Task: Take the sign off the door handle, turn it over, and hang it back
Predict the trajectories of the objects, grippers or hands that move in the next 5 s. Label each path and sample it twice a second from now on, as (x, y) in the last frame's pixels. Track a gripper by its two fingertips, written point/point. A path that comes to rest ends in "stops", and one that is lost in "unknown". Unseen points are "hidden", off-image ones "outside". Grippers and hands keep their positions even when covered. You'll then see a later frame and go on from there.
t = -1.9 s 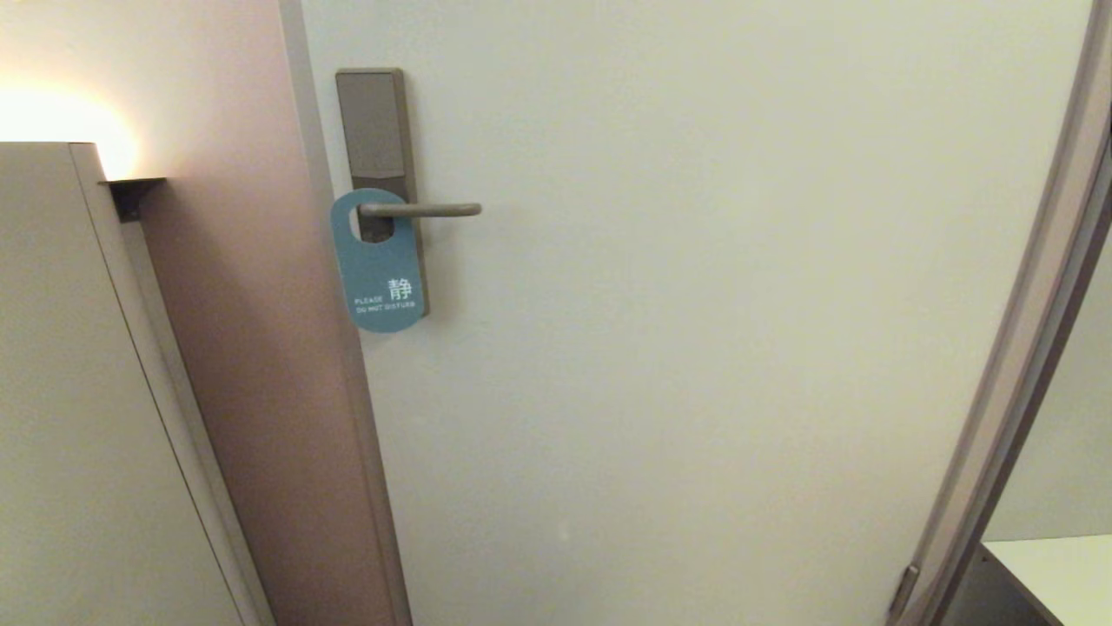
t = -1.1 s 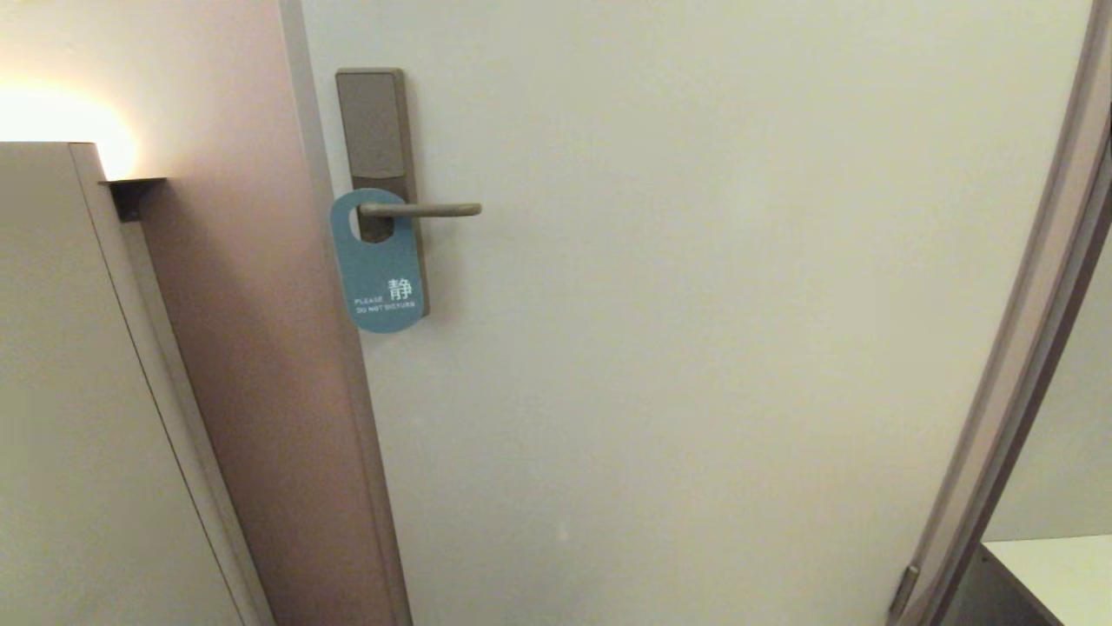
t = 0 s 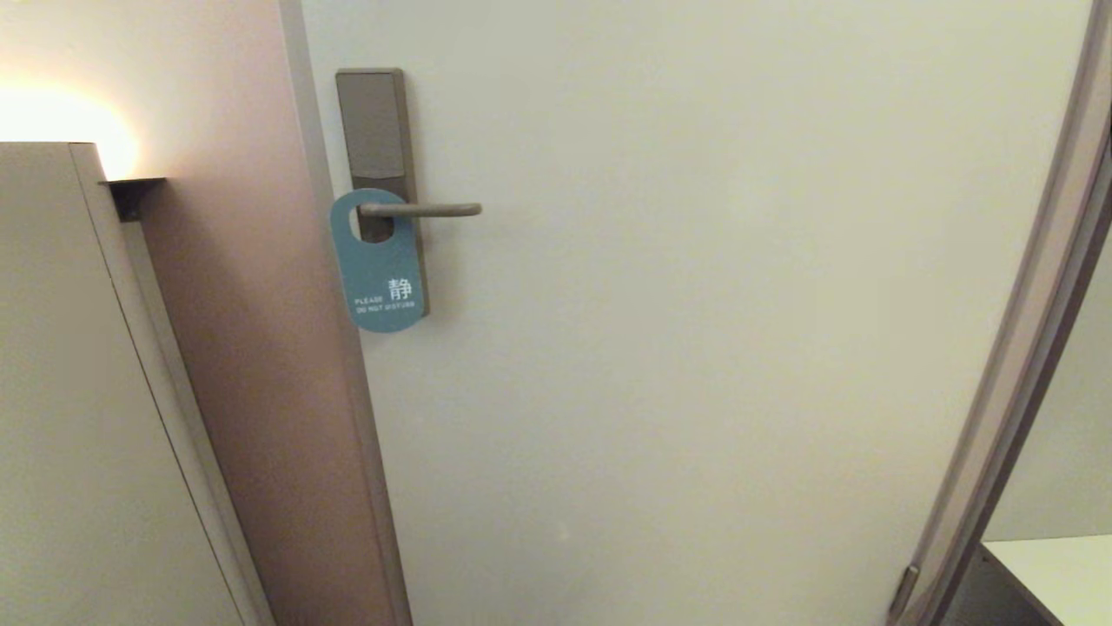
robot's left gripper: outside outside outside outside (30, 426)/(32, 427) (119, 361)/(121, 361) (182, 366)/(184, 365) (214, 344)/(215, 344) (220, 336)/(262, 333) (250, 319)/(303, 316) (281, 315)/(327, 312)

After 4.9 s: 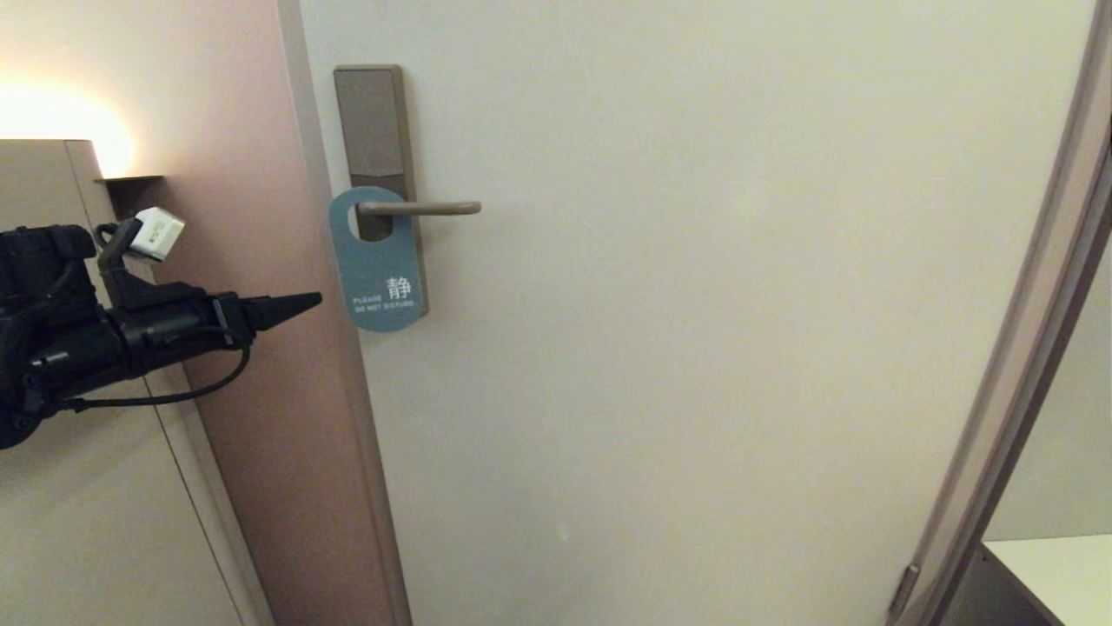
robot's left gripper: (271, 313)/(320, 310) (305, 316)/(343, 316) (335, 306)/(369, 310) (358, 296)/(391, 302) (369, 299)/(401, 305) (375, 300)/(408, 307) (376, 294)/(408, 301) (383, 294)/(399, 297) (390, 293)/(391, 294) (389, 288)/(390, 289) (403, 287)/(404, 287)

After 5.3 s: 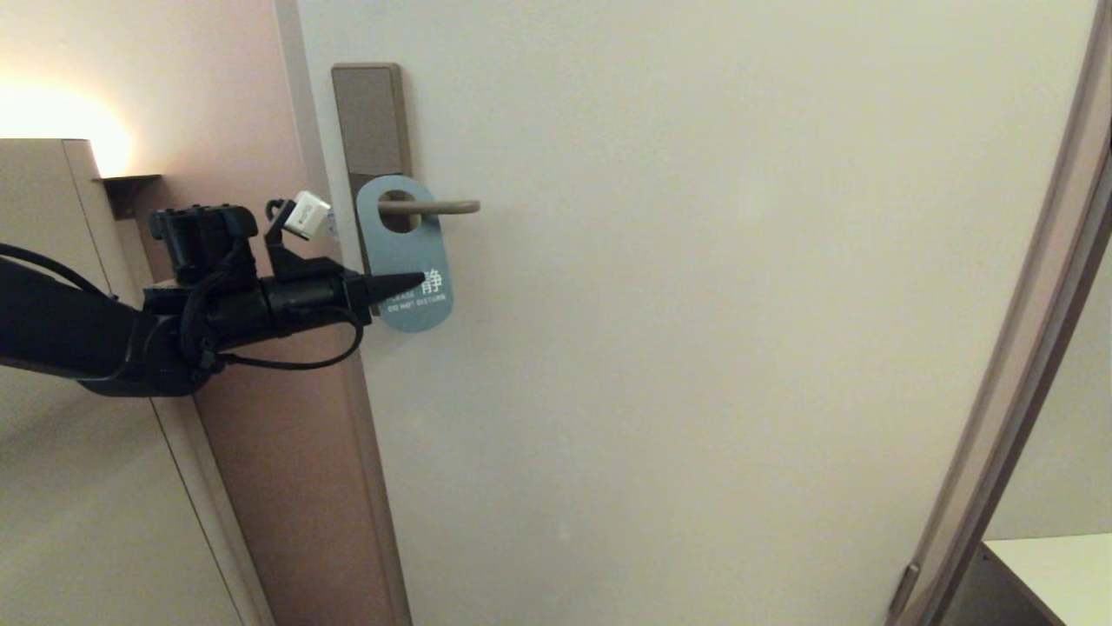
blue do-not-disturb door sign: (403, 254) (424, 251) (437, 253) (450, 255) (462, 257) (477, 254) (473, 239) (444, 220) (440, 217) (479, 289) (512, 300)
robot's left gripper: (420, 288)/(421, 289) (440, 284)/(441, 284) (466, 283)/(467, 283) (474, 285)/(476, 285) (472, 291)/(473, 291) (483, 288)/(485, 288) (483, 278)/(485, 279) (453, 261)/(454, 261) (454, 259)/(455, 259) (486, 334)/(487, 335) (526, 361)/(527, 362)

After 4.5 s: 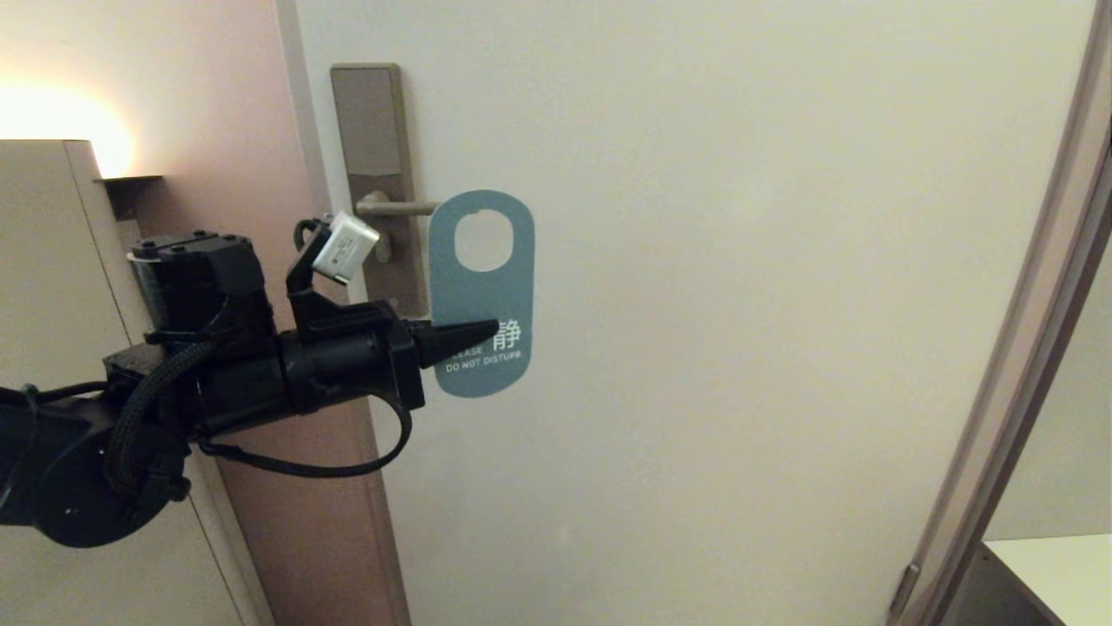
blue do-not-disturb door sign: (481, 294) (514, 300) (544, 305) (557, 298) (567, 287) (570, 268) (579, 252) (606, 247) (633, 243) (663, 251) (686, 250)
robot's left gripper: (489, 338)/(490, 339) (528, 360)/(529, 361) (548, 342)/(549, 343) (566, 334)/(568, 335) (570, 330)/(571, 331) (569, 326)/(571, 327) (586, 286)/(588, 287) (620, 289)/(622, 289) (639, 287)/(640, 287) (668, 296)/(670, 296) (690, 301)/(691, 301)
robot's right gripper: outside outside outside outside outside (1103, 495)/(1105, 494) (964, 376)/(966, 376) (877, 349)/(879, 349) (835, 312)/(836, 312) (802, 324)/(802, 323) (776, 337)/(776, 337)

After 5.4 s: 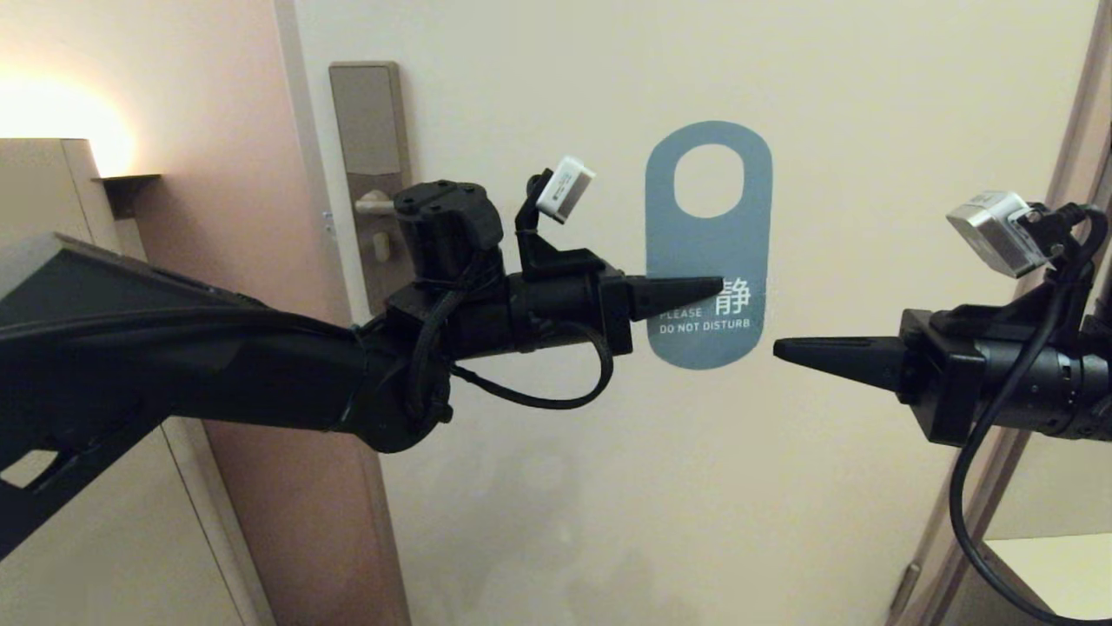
blue do-not-disturb door sign: (707, 245) (714, 249) (716, 256) (741, 270) (778, 270) (785, 266) (789, 261) (789, 261) (791, 270) stops
robot's left gripper: (708, 298)/(710, 298) (715, 304)/(717, 305) (718, 312)/(720, 312) (738, 327)/(740, 328) (773, 331)/(775, 332) (782, 329)/(785, 330) (785, 328)/(787, 329) (785, 325)/(788, 326) (786, 331)/(789, 332) (791, 339)/(794, 340) (792, 342)/(794, 343)
robot's right gripper: (777, 344)/(777, 343) (777, 361)/(780, 350) (782, 372)/(789, 342) (786, 376)/(796, 340) (788, 380)/(798, 340) (791, 388)/(801, 346) (795, 384)/(804, 340) (799, 387)/(807, 341) (801, 391)/(808, 344) stops

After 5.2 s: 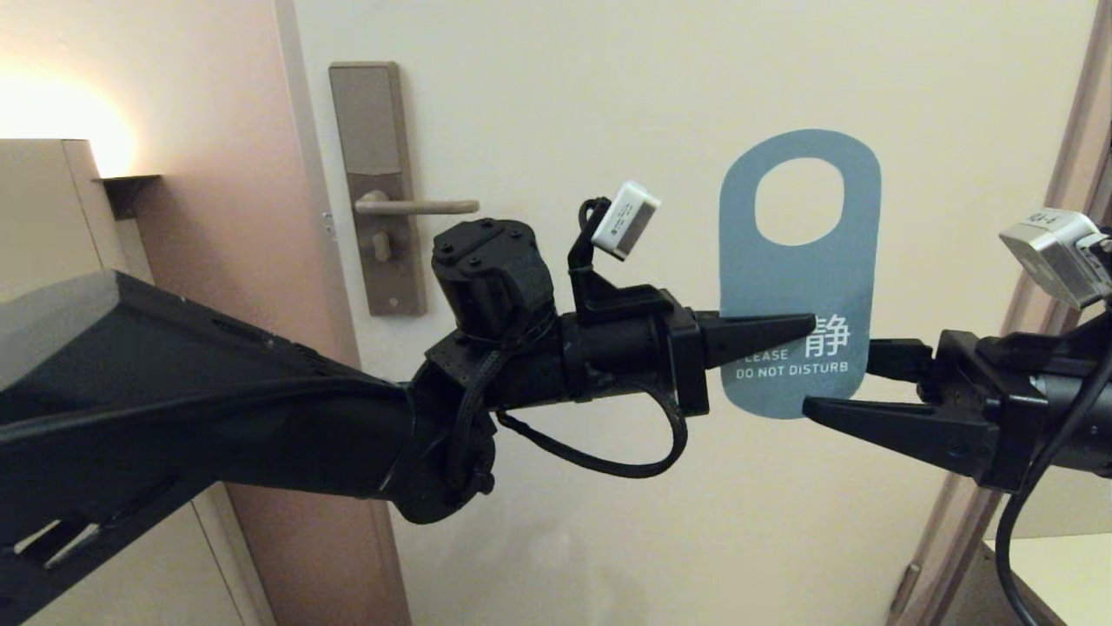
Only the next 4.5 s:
blue do-not-disturb door sign: (799, 275) (796, 281) (795, 284) (796, 281) (799, 283) (808, 292) (817, 301) stops
robot's left gripper: (794, 337)/(796, 338) (788, 345)/(790, 347) (792, 342)/(795, 343) (795, 338)/(798, 339) (796, 339)/(799, 340) (802, 344)/(805, 346) (808, 353)/(811, 355) (792, 349)/(827, 366) (777, 338)/(845, 373) (748, 336)/(824, 375)
robot's right gripper: (803, 399)/(804, 343) (800, 407)/(798, 346) (800, 407)/(797, 345) (798, 411)/(793, 345) (795, 402)/(792, 354) (795, 384)/(795, 383) (801, 398)/(801, 396) stops

